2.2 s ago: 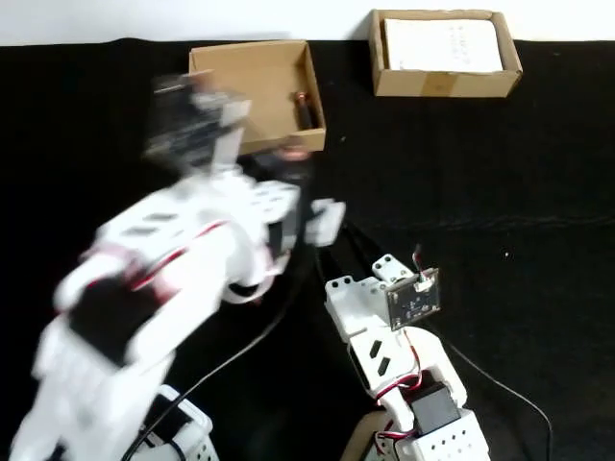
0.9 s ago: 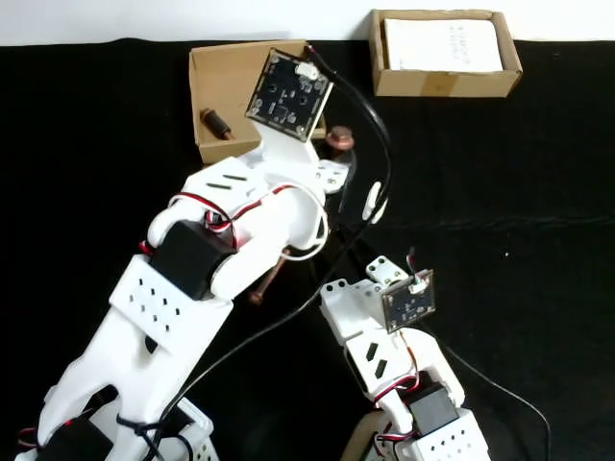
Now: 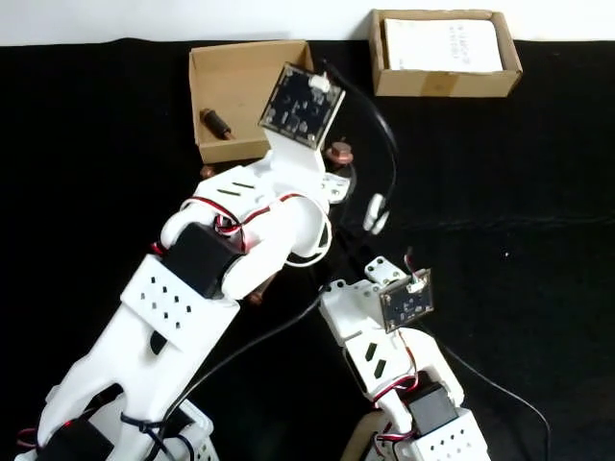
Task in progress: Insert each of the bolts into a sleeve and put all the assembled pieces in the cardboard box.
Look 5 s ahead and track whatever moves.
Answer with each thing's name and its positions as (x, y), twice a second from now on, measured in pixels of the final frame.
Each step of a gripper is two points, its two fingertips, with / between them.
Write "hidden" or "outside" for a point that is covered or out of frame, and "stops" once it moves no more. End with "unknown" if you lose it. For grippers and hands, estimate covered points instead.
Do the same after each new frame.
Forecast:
copper bolt: (336, 180) (333, 201) (333, 229) (341, 226) (331, 165) (286, 88) (272, 88) (277, 103) (281, 110) stops
black sleeve: (326, 237) (330, 236) (333, 233) (341, 229) (331, 167) (286, 88) (272, 88) (277, 103) (281, 109) stops
left gripper: (327, 168)/(349, 174) (325, 187)/(344, 197) (319, 211)/(344, 226) (245, 173)/(286, 190) (139, 219)/(173, 226) (94, 248)/(131, 250) (63, 257)/(100, 254) (70, 262)/(106, 259) (72, 264)/(108, 261) (78, 279)/(113, 277) (89, 293)/(124, 290)
right gripper: (317, 242)/(336, 232) (321, 241)/(340, 231) (325, 238)/(344, 229) (332, 233)/(352, 226) (321, 170)/(340, 163) (276, 93)/(296, 88) (262, 93)/(282, 88) (266, 103)/(288, 99) (269, 109)/(294, 103) (288, 136)/(314, 131) (260, 200)/(286, 195)

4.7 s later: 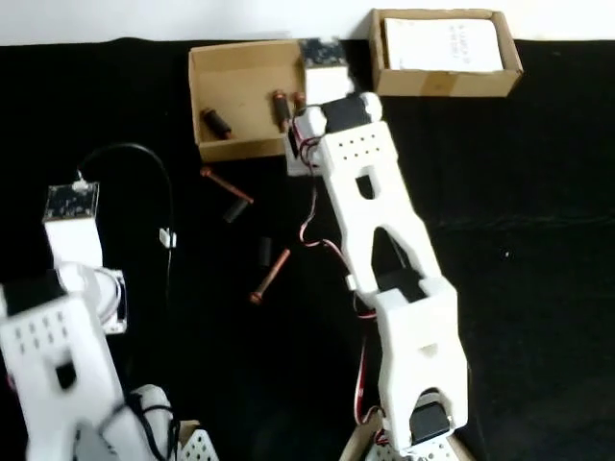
left gripper: (82, 288)/(117, 288) (93, 296)/(129, 291) (93, 296)/(129, 291) (93, 296)/(129, 291) (93, 296)/(129, 291) (93, 296)/(129, 291) (92, 296)/(128, 291) (100, 274)/(136, 270) (126, 233)/(161, 229) (157, 215)/(187, 206) (188, 197)/(214, 182)
right gripper: (300, 154)/(327, 150) (234, 231)/(259, 225) (237, 240)/(263, 233) (240, 248)/(267, 241) (243, 244)/(270, 239) (248, 255)/(274, 249) (254, 254)/(275, 250) (287, 223)/(304, 221) (338, 184)/(355, 186) (360, 198)/(377, 202) (382, 212)/(399, 217)

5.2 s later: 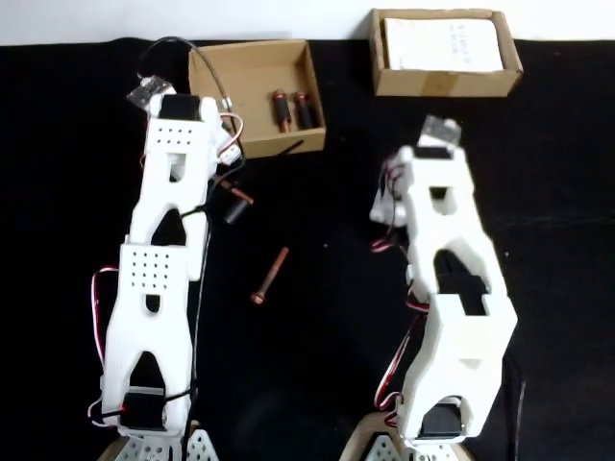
copper bolt: (226, 184) (226, 184) (222, 188) (248, 152) (245, 161) (238, 178) (231, 195) (277, 188) (308, 185) (314, 186) (320, 185)
black sleeve: (235, 210) (235, 210) (230, 218) (225, 224) hidden hidden hidden hidden hidden hidden hidden
left gripper: (200, 190)/(225, 173) (205, 192)/(228, 175) (211, 187)/(223, 179) (238, 141)/(253, 138) (235, 150)/(252, 150) (226, 167)/(246, 170) (217, 184)/(240, 190) (265, 177)/(287, 182) (297, 172)/(318, 177) (305, 173)/(326, 178) (311, 172)/(332, 177)
right gripper: (391, 218)/(408, 224) (387, 232)/(405, 238) (387, 232)/(405, 238) (391, 229)/(408, 234) (365, 238)/(383, 238) (334, 248)/(354, 243) (304, 258)/(325, 249) (305, 255)/(325, 245) (306, 253)/(326, 242) stops

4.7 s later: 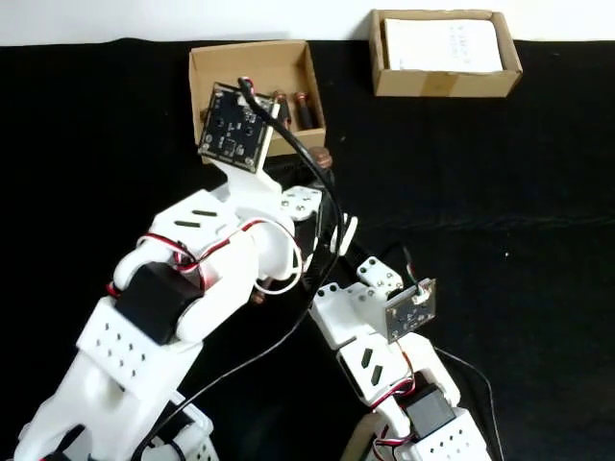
copper bolt: (316, 186) (323, 184) (327, 183) (320, 193) (314, 218) (317, 229) (320, 238) (323, 240) (314, 213) (278, 132) (254, 86)
black sleeve: (314, 248) (319, 245) (322, 242) (320, 244) (317, 246) (319, 244) (321, 243) (323, 242) (314, 214) (278, 133) (254, 87)
left gripper: (307, 174)/(329, 179) (314, 171)/(335, 177) (318, 170)/(338, 176) (312, 181)/(332, 187) (305, 206)/(325, 216) (305, 216)/(329, 232) (292, 224)/(319, 244) (224, 225)/(258, 245) (141, 258)/(177, 269) (124, 284)/(160, 291) (131, 293)/(166, 301)
right gripper: (306, 253)/(326, 242) (310, 249)/(330, 239) (313, 247)/(333, 237) (311, 248)/(331, 239) (309, 250)/(329, 240) (311, 249)/(331, 239) (313, 248)/(333, 238) (314, 246)/(334, 237) (303, 218)/(324, 209) (268, 134)/(289, 128) (244, 87)/(265, 82)

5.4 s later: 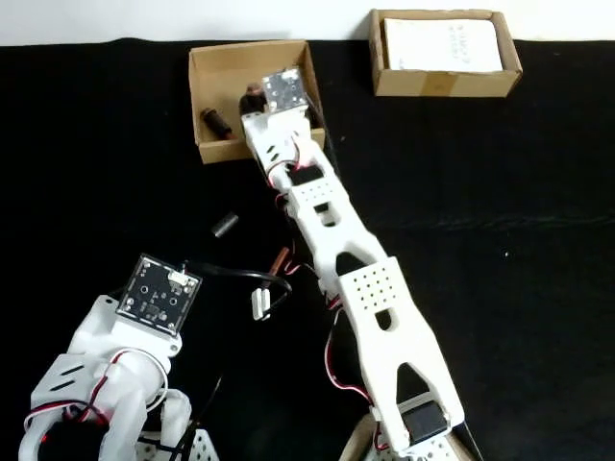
copper bolt: (256, 107) (260, 113) hidden hidden (251, 120) stops
black sleeve: (256, 108) (260, 114) hidden hidden hidden (251, 122) stops
black sleeve: (225, 225) (225, 225) (225, 225) (225, 225) (225, 225) (225, 225) (215, 228) (207, 235) (202, 240) hidden hidden
left gripper: (142, 300)/(175, 313) (125, 294)/(160, 298) (69, 284)/(107, 279) (62, 303)/(100, 296) (60, 315)/(96, 304) (60, 317)/(95, 305) (60, 317)/(95, 305) (60, 317)/(95, 305) (51, 320)/(86, 307) (25, 326)/(58, 310) (20, 323)/(54, 306)
right gripper: (247, 106)/(266, 101) (246, 101)/(275, 99) (249, 88)/(279, 86) (232, 186)/(260, 181) (215, 214)/(240, 222) (215, 224)/(239, 231) (226, 230)/(250, 236) (229, 231)/(250, 223) (224, 238)/(238, 216) (200, 263)/(206, 236) (212, 263)/(214, 239)

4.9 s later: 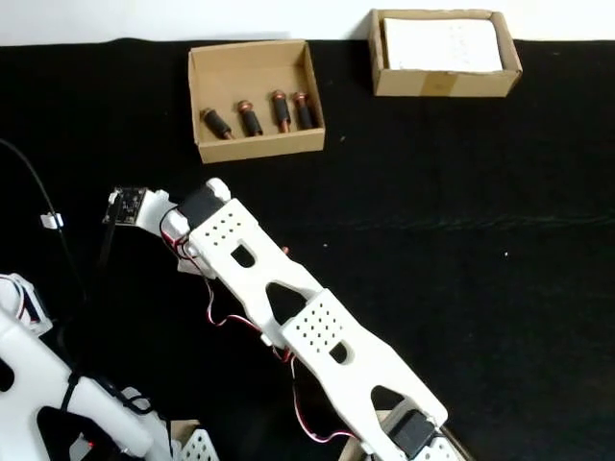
copper bolt: (270, 276) hidden (270, 276) (270, 276) (270, 276) (270, 276) (270, 276) (270, 276) (270, 276) (268, 274) (259, 259)
left gripper: (20, 323)/(54, 306) (20, 323)/(54, 306) (20, 323)/(54, 306) (31, 315)/(65, 301) (148, 282)/(183, 283) (235, 266)/(268, 278) (260, 268)/(291, 281) (256, 269)/(285, 284) (259, 268)/(287, 280) (260, 268)/(280, 279) (252, 255)/(261, 265)
right gripper: (210, 264)/(213, 239) (216, 256)/(217, 240) (236, 233)/(243, 218) (352, 204)/(361, 190) (382, 242)/(397, 235) (395, 261)/(412, 258) stops

